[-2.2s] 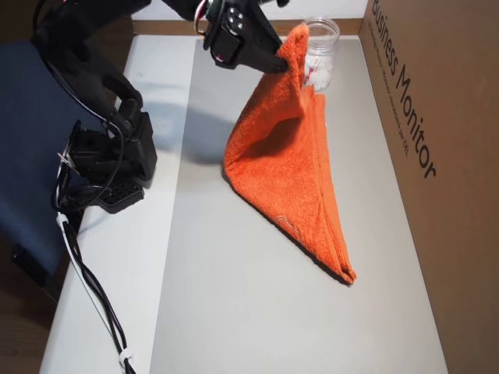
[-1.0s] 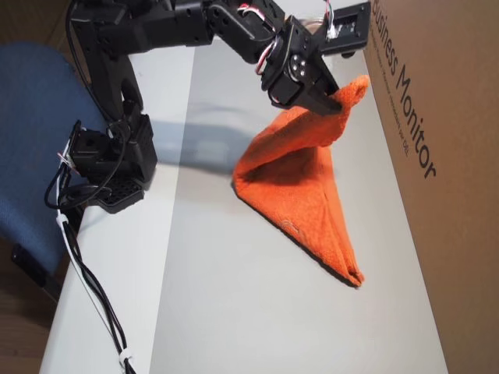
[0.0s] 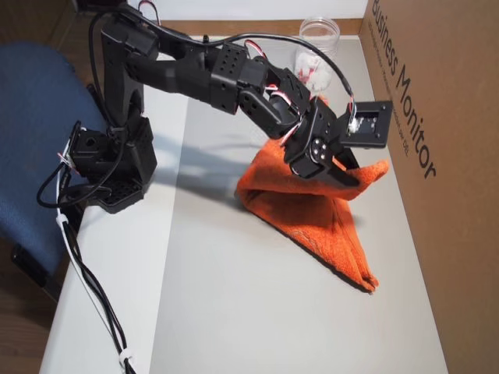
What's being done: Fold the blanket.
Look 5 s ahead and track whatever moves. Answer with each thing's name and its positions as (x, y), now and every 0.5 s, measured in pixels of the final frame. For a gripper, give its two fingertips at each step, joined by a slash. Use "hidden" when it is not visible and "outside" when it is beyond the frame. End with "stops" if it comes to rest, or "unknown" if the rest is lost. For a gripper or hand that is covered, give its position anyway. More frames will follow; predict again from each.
black robot gripper: (359, 184)/(363, 176) (347, 235)/(351, 228) (336, 265)/(341, 259) (327, 273)/(335, 269) (324, 277)/(338, 271) (320, 281)/(341, 273) (317, 282)/(344, 271) (320, 262)/(340, 237) (333, 201)/(341, 184) (325, 142)/(328, 135) (298, 110)/(301, 104)

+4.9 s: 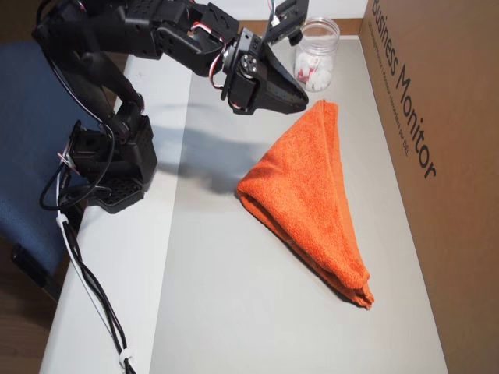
black robot gripper: (305, 108)/(308, 101) (268, 115)/(271, 109) (236, 120)/(238, 115) (216, 137)/(219, 132) (209, 147)/(211, 142) (201, 154)/(203, 150) (195, 161)/(198, 156) (195, 162)/(197, 157) (195, 165)/(197, 160) (198, 169)/(201, 165) (200, 174)/(202, 170)

